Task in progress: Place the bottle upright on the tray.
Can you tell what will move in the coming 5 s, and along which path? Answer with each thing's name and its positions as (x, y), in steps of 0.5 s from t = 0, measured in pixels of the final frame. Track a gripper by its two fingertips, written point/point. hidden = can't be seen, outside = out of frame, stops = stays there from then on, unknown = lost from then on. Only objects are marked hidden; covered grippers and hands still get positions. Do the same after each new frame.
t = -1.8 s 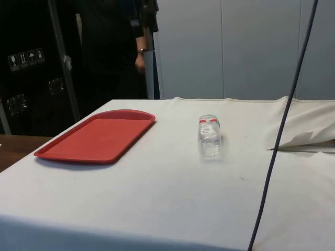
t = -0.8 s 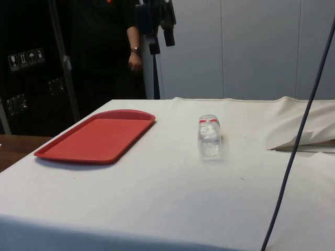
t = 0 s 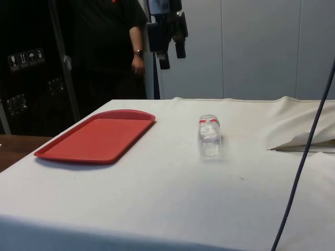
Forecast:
black robot gripper: (165, 68)/(182, 58) (173, 75)/(190, 62) (177, 79)/(195, 65) (179, 82)/(198, 69) (182, 85)/(202, 72) (184, 86)/(204, 73) (185, 87)/(207, 75) (186, 88)/(209, 76) (184, 89)/(207, 79) (183, 91)/(208, 82) (186, 96)/(213, 87)

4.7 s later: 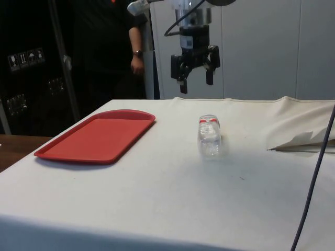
black robot gripper: (184, 93)/(210, 84) (188, 97)/(215, 89) (193, 97)/(219, 89) (197, 97)/(224, 90) (201, 100)/(228, 93) (200, 103)/(227, 98) (198, 105)/(226, 101) (197, 106)/(225, 103) (196, 108)/(225, 106) (194, 111)/(224, 109) (193, 113)/(224, 112)

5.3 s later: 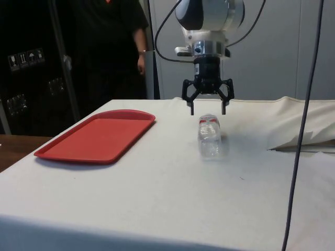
clear plastic bottle: (209, 134) (209, 134) (209, 134) (209, 134) (209, 134) (209, 134) (209, 134) (210, 133) (210, 129) (202, 124) (192, 119)
black robot gripper: (192, 115)/(224, 114) (193, 116)/(224, 116) (193, 119)/(224, 118) (193, 123)/(224, 121) (193, 127)/(224, 126) (193, 131)/(225, 130) (194, 132)/(225, 131) (199, 133)/(220, 132) (202, 132)/(217, 131) (195, 126)/(210, 125) (187, 119)/(202, 118)

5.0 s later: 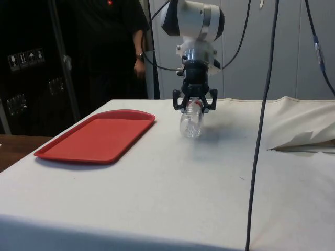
clear plastic bottle: (192, 119) (183, 112) (172, 105) (161, 98) (150, 93) (139, 90) (129, 87) (121, 89) (117, 89) (113, 89) (110, 89)
black robot gripper: (187, 119)/(202, 118) (179, 110)/(194, 111) (169, 103)/(185, 104) (160, 95)/(175, 97) (149, 89)/(164, 91) (139, 85)/(154, 86) (129, 82)/(144, 82) (122, 83)/(136, 83) (117, 83)/(131, 81) (112, 82)/(126, 80) (109, 83)/(123, 81)

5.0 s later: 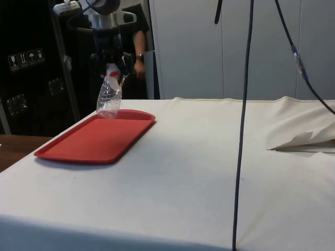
clear plastic bottle: (110, 89) (108, 91) (107, 92) (106, 93) (105, 94) (104, 95) (102, 97) (100, 100) (99, 103) stops
black robot gripper: (109, 83)/(123, 81) (107, 85)/(121, 82) (104, 86)/(118, 83) (101, 87)/(116, 84) (100, 88)/(115, 84) (98, 89)/(113, 85) (95, 92)/(110, 88) (92, 95)/(108, 91) (91, 97)/(107, 94) stops

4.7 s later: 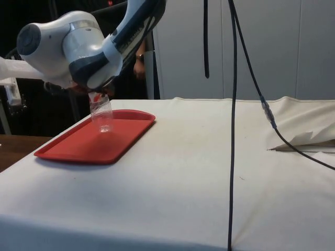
black robot gripper: (90, 98)/(106, 94) (92, 100)/(108, 97) (92, 101)/(109, 98) (90, 101)/(111, 97) (86, 99)/(111, 95) (83, 97)/(111, 93) (79, 90)/(109, 87) (76, 79)/(108, 82) (72, 70)/(106, 74) (72, 63)/(105, 67) (72, 56)/(105, 61)

